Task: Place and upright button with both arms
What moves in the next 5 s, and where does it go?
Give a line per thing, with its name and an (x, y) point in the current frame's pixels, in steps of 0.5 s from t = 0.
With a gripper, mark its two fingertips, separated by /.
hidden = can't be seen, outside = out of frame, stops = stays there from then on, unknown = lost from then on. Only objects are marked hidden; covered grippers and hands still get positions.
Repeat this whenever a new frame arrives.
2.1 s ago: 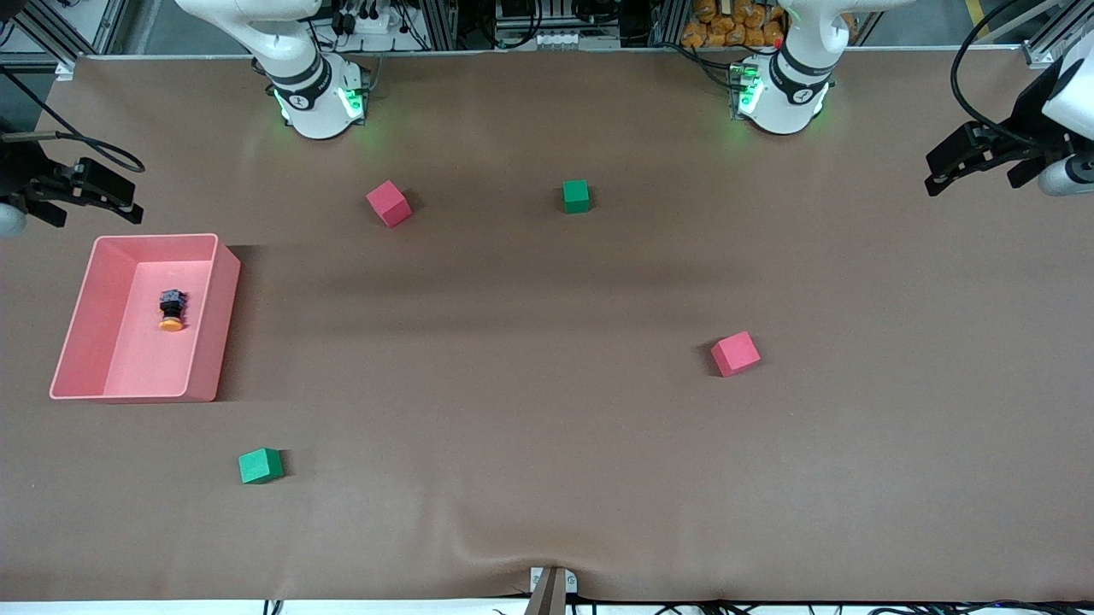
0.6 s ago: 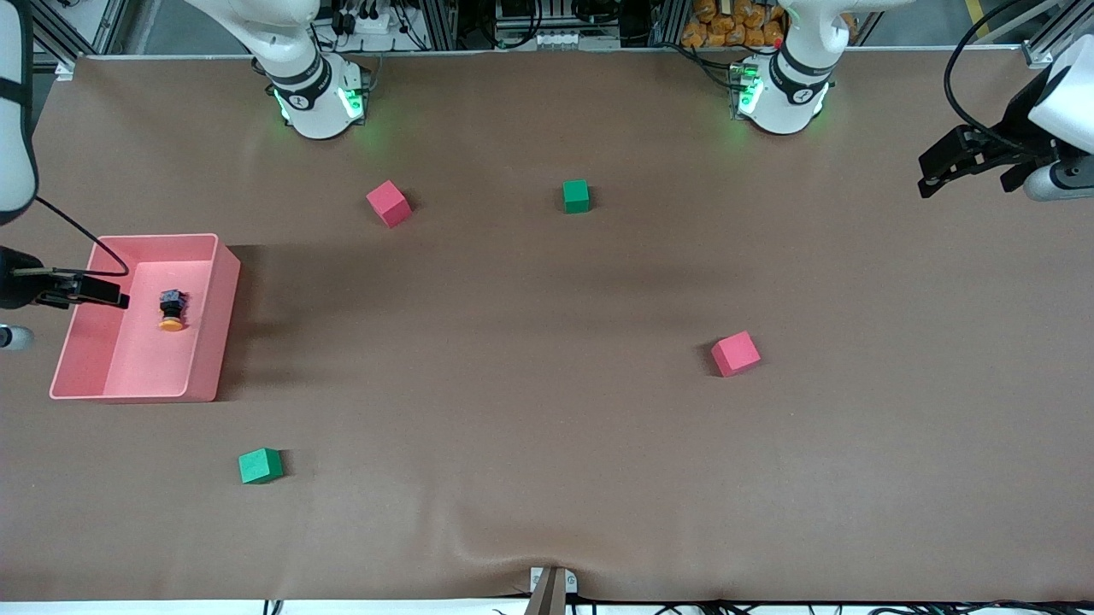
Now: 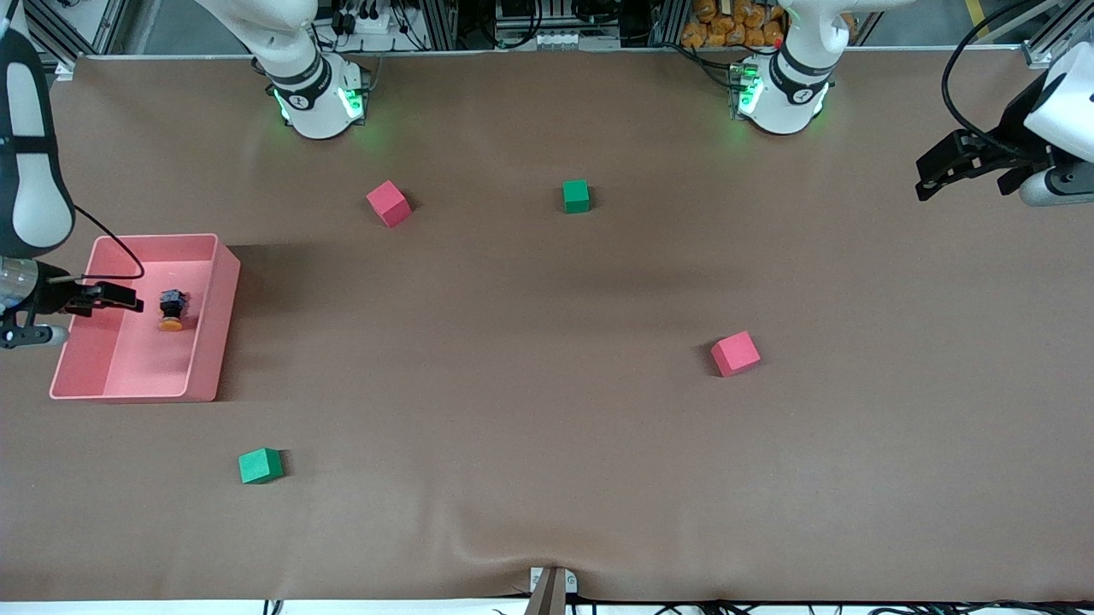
black push button with orange cap: (171, 309) (171, 309) (171, 309) (169, 310) (167, 312) (146, 314) (216, 324) (365, 327) (476, 317) (571, 309) (572, 308)
robot's left gripper: (922, 195)/(998, 188) (921, 195)/(997, 188) (919, 195)/(995, 188) (913, 195)/(988, 189) (912, 195)/(987, 189) (911, 195)/(986, 189) (909, 196)/(983, 191) (885, 213)/(956, 209) (831, 226)/(897, 227) (785, 233)/(845, 232) (753, 250)/(809, 251)
robot's right gripper: (90, 310)/(138, 306) (124, 322)/(167, 318) (144, 320)/(184, 317) (164, 319)/(179, 318) (164, 319)/(178, 318) (128, 322)/(143, 320) (187, 341)/(207, 339) (406, 342)/(425, 341) (545, 321)/(562, 320) (562, 318)/(577, 317) (558, 324)/(591, 320)

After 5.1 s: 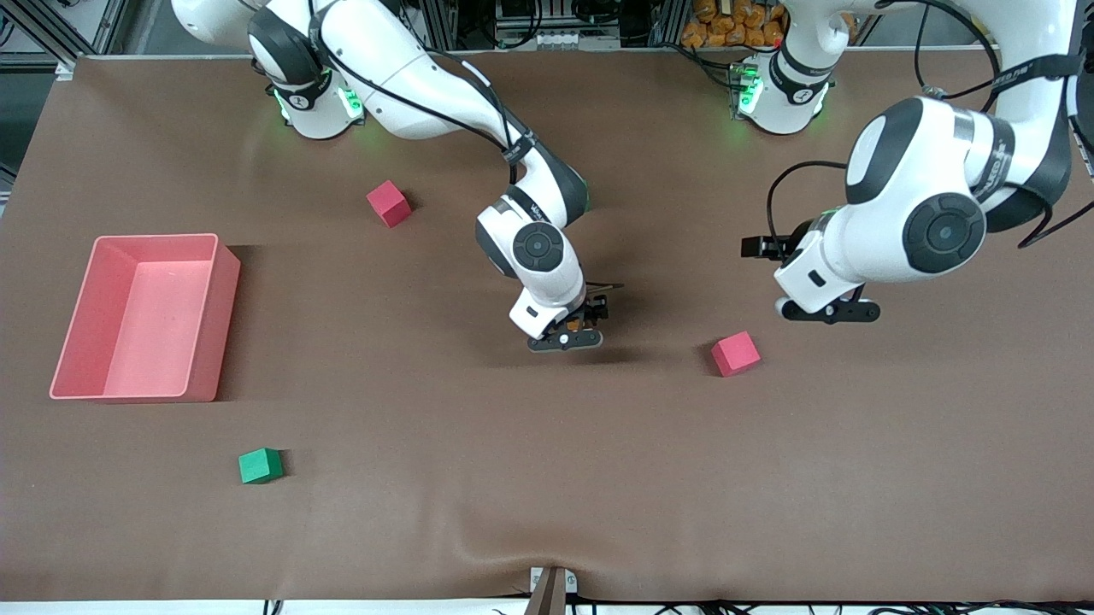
robot's left gripper: (751, 252)/(807, 253) (701, 264)/(757, 269) (671, 286)/(724, 289) (605, 297)/(655, 293) (582, 303)/(628, 298) (558, 306)/(602, 301) (554, 305)/(595, 300) (554, 303)/(592, 299) (555, 301)/(588, 297) (562, 301)/(581, 298) (544, 308)/(562, 303)
robot's right gripper: (556, 324)/(591, 321) (497, 360)/(546, 363) (359, 404)/(406, 422) (226, 394)/(275, 408) (163, 337)/(219, 351) (139, 259)/(199, 272) (122, 238)/(183, 250) (122, 238)/(185, 246) (102, 221)/(170, 227) (126, 236)/(196, 240) (101, 234)/(171, 240)

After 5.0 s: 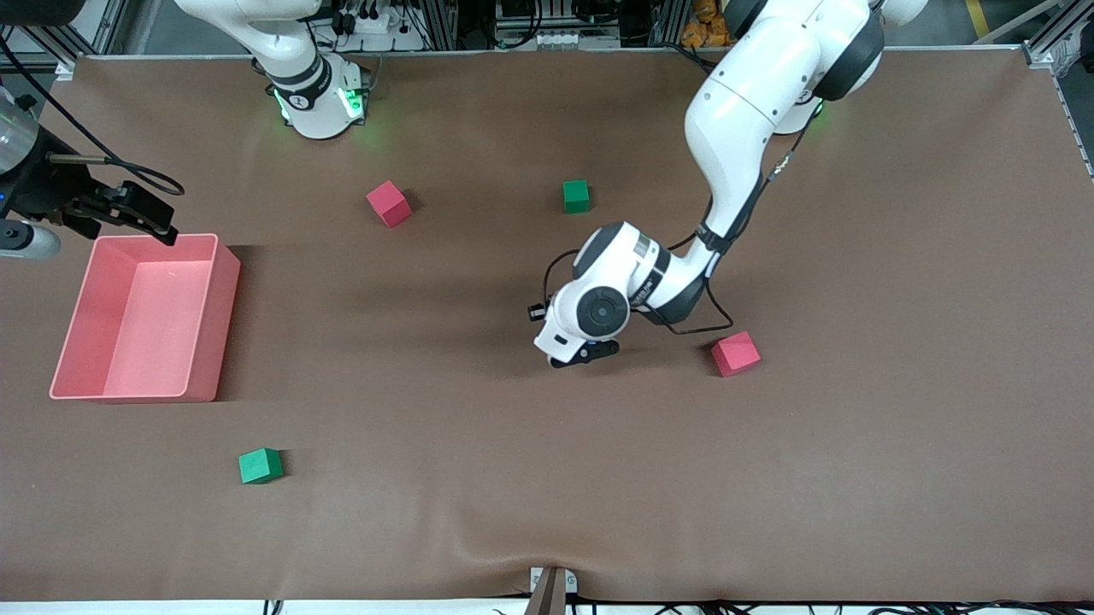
black push button with orange cap: hidden hidden (523, 321) (511, 331) (508, 339) (509, 344) stops
robot's left gripper: (545, 308)/(563, 303) (530, 318)/(548, 310) (511, 320)/(530, 313) (503, 335)/(523, 330) (501, 347)/(521, 344) (504, 353)/(523, 351) (509, 356)/(529, 353) (504, 354)/(532, 351) (470, 323)/(513, 316) (468, 288)/(510, 275) (482, 274)/(531, 255)
robot's right gripper: (101, 234)/(172, 239) (99, 240)/(169, 245) (89, 242)/(159, 247) stops

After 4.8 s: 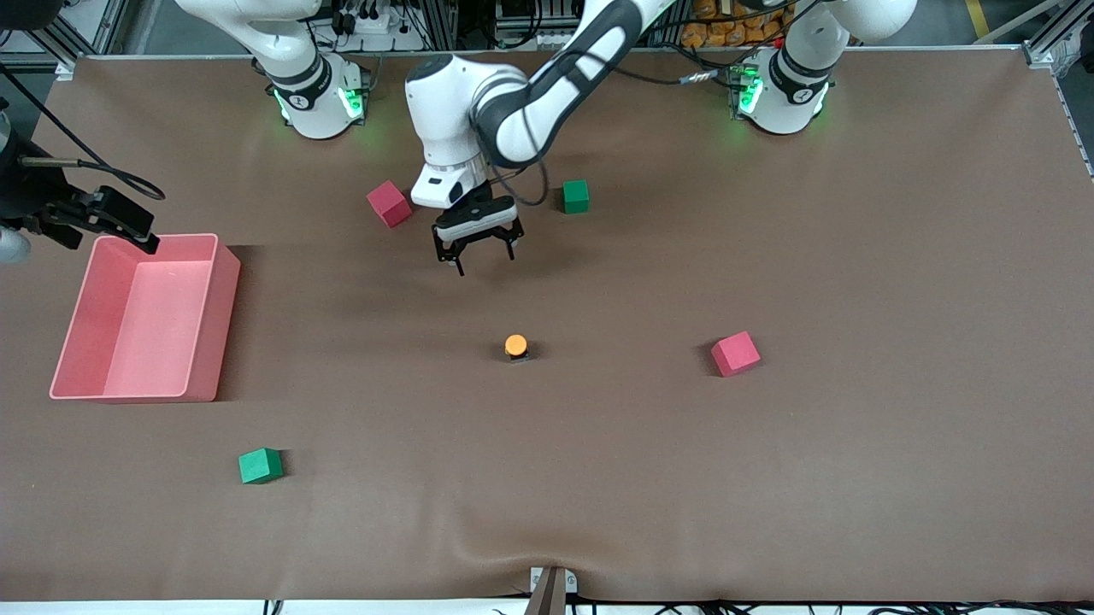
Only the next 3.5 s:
robot's left gripper: (465, 274)/(511, 258) (551, 262)/(611, 242) (717, 242)/(791, 230) (851, 245)/(927, 236) (875, 245)/(953, 242) (896, 226)/(974, 222) (927, 205)/(1004, 195) (932, 202)/(1009, 193)

